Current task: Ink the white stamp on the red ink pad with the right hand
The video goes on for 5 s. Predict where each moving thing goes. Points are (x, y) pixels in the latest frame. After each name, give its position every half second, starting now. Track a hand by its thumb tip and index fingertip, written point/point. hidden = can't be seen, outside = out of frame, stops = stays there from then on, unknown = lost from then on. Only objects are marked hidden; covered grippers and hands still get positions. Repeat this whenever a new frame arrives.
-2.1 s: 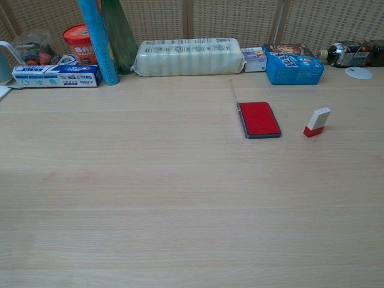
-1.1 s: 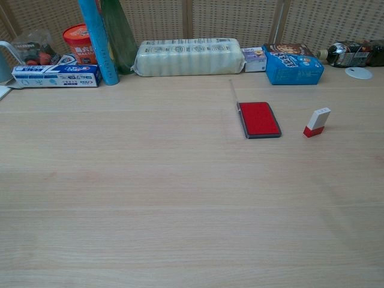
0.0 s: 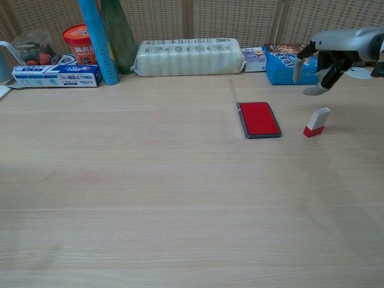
white stamp with red base: (317, 122) (317, 122) (317, 122) (317, 122) (317, 122) (316, 123) (296, 113) (271, 98) (260, 110) (262, 113) (261, 117)
five-fingered robot hand: (304, 92)/(296, 82) (317, 110)/(309, 98) (329, 113)/(321, 102) (329, 121)/(319, 110) (324, 123)/(317, 113) (321, 123)/(316, 113) (301, 112)/(297, 102) (276, 97)/(271, 87) (264, 108)/(260, 99) (265, 112)/(261, 103) (265, 116)/(261, 106)

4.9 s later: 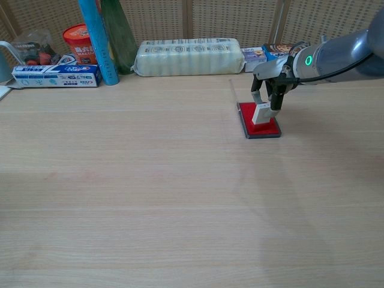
white stamp with red base: (262, 116) (261, 118) (263, 117) (294, 115) (321, 132) (332, 149) (336, 154) (339, 155) stops
five-fingered robot hand: (265, 115)/(261, 106) (264, 118)/(260, 108) (267, 116)/(262, 107) (299, 114)/(293, 103) (326, 131)/(319, 120) (338, 148)/(331, 137) (342, 153)/(335, 142) (345, 155)/(337, 143) (347, 157)/(339, 145) (346, 159)/(338, 146) (343, 149)/(335, 132)

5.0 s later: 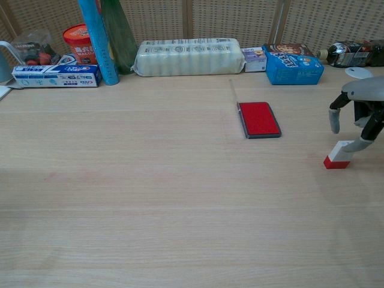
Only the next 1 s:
five-fingered robot hand: (343, 149)/(335, 132) (336, 108)/(342, 96) (377, 97)/(383, 79)

